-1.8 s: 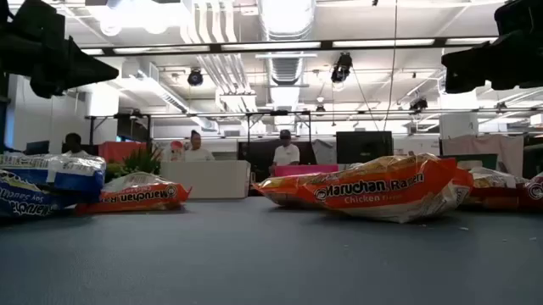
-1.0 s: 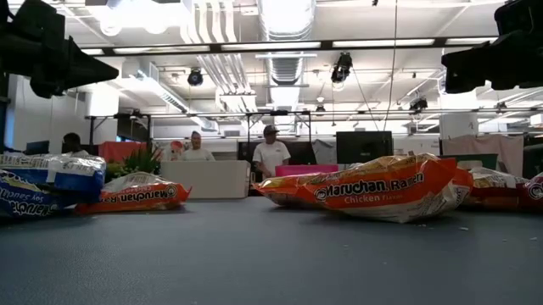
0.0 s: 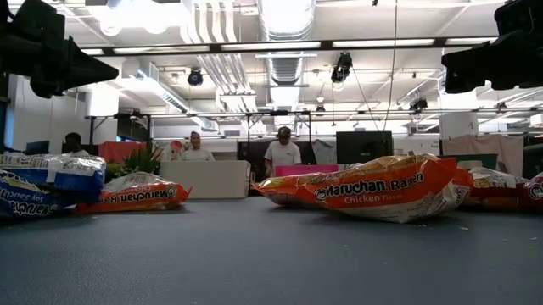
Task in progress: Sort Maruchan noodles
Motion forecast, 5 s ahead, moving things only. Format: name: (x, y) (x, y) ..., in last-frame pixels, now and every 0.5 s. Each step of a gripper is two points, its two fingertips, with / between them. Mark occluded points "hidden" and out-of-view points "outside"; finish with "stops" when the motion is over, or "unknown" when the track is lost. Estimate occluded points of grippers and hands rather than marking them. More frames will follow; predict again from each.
robot's left gripper: (117, 74)/(118, 73) (117, 74)/(118, 73) (117, 74)/(118, 73) (117, 74)/(118, 73) (117, 74)/(118, 73) (117, 75)/(118, 71) (118, 70)/(119, 66) (129, 43)/(129, 39) outside (241, 12)/(240, 10) (268, 89)/(268, 89)
robot's right gripper: (444, 82)/(444, 82) (444, 82)/(444, 82) (444, 82)/(444, 82) (444, 82)/(443, 82) (445, 81)/(445, 81) (432, 38)/(432, 38) (391, 35)/(391, 35) (356, 63)/(356, 63) (347, 107)/(347, 107) (333, 120)/(333, 120) (332, 120)/(332, 120)

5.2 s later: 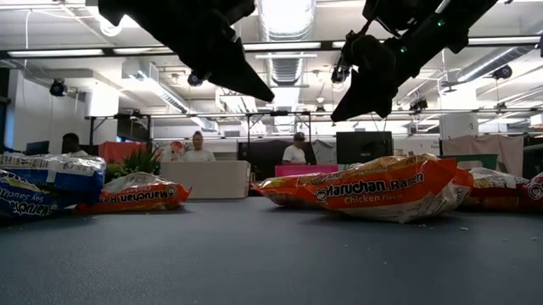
robot's left gripper: (271, 96)/(271, 96) (261, 101)/(261, 102) (239, 104)/(239, 105) (221, 106)/(221, 107) (220, 70)/(220, 70) (217, 89)/(216, 89) (229, 81)/(229, 81) (226, 88)/(226, 88) (227, 88)/(226, 88) (231, 82)/(231, 82) (248, 75)/(249, 75)
robot's right gripper: (333, 120)/(333, 120) (320, 114)/(320, 114) (356, 159)/(357, 159) (362, 140)/(362, 140) (344, 126)/(344, 126) (351, 132)/(351, 132) (390, 122)/(390, 122) (389, 133)/(389, 133) (349, 168)/(349, 168) (297, 161)/(297, 161) (335, 131)/(335, 131)

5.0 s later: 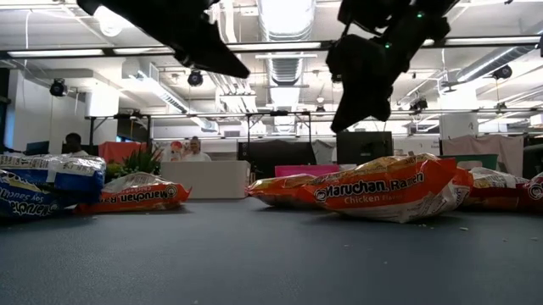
orange chicken ramen packet: (297, 191) (297, 191) (297, 191) (295, 191) (294, 193) (293, 193) (284, 192) (285, 186) (288, 183) (284, 177) (282, 173)
robot's left gripper: (248, 75)/(249, 75) (271, 115)/(272, 116) (278, 152)/(278, 153) (268, 184)/(268, 185) (246, 205)/(246, 206) (246, 203)/(246, 204) (251, 194)/(251, 195) (250, 203)/(250, 204) (251, 203)/(251, 204) (245, 187)/(246, 188) (240, 162)/(240, 162)
robot's right gripper: (335, 131)/(335, 131) (328, 134)/(329, 135) (326, 143)/(339, 157) (323, 153)/(344, 172) (310, 168)/(333, 188) (291, 176)/(310, 203) (287, 171)/(303, 197) (286, 167)/(295, 186) (285, 166)/(291, 178) (283, 158)/(287, 169) (282, 152)/(286, 162)

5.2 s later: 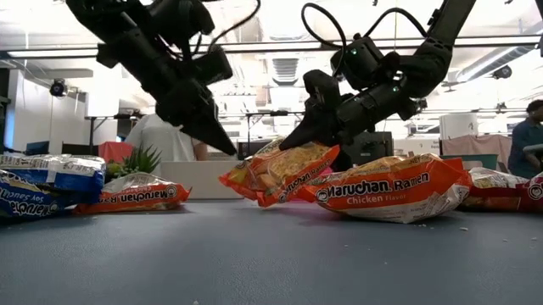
orange chicken ramen packet: (282, 172) (280, 139) (287, 116) (296, 114) (308, 142) (304, 152) (304, 155) (301, 157) (301, 169) (301, 176) (300, 176)
robot's left gripper: (234, 151)/(233, 151) (230, 83)/(229, 82) (214, 62)/(212, 62) (203, 71)/(202, 72) (203, 70)/(203, 72) stops
robot's right gripper: (281, 150)/(285, 159) (283, 117)/(285, 126) (290, 89)/(293, 97) (296, 92)/(299, 95) (302, 131)/(302, 131) (299, 141)/(299, 140) (299, 143)/(299, 143) (296, 145)/(297, 145) (298, 150)/(300, 149) (296, 149)/(297, 147) (297, 142)/(297, 142)

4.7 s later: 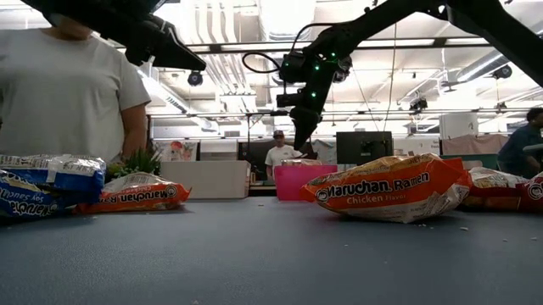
robot's left gripper: (205, 67)/(205, 68) (205, 67)/(205, 68) (205, 67)/(205, 67) (196, 86)/(196, 84) (143, 139)/(142, 138) (101, 118)/(98, 117) (96, 128)/(90, 127) (90, 164)/(85, 164) (89, 169)/(89, 168) (123, 151)/(123, 151) (76, 165)/(76, 165)
robot's right gripper: (296, 148)/(297, 148) (296, 125)/(296, 125) (298, 106)/(298, 106) (302, 94)/(302, 94) (304, 98)/(304, 98) (305, 100)/(305, 100) (312, 112)/(312, 112) (312, 112)/(312, 112) (313, 113)/(313, 113) (318, 121)/(318, 121) (318, 121)/(318, 121)

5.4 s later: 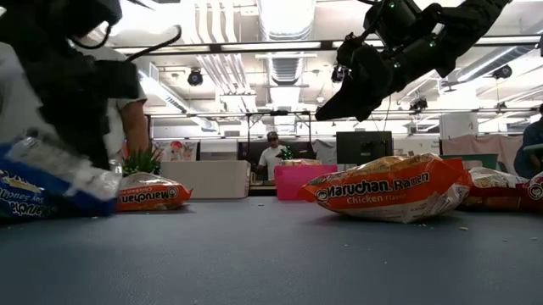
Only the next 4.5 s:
blue soy sauce ramen packet: (58, 175) (64, 177) (67, 178) (71, 178) (87, 181) (115, 190) (115, 190) (116, 191) (123, 194) (161, 149)
robot's left gripper: (114, 169)/(114, 169) (84, 127)/(84, 127) (32, 150)/(22, 145) (18, 177)/(10, 174) (84, 117)/(84, 117) (130, 53)/(130, 53) (103, 150)/(103, 149) (97, 177)/(95, 175) (113, 190)/(113, 183) (136, 147)/(136, 147)

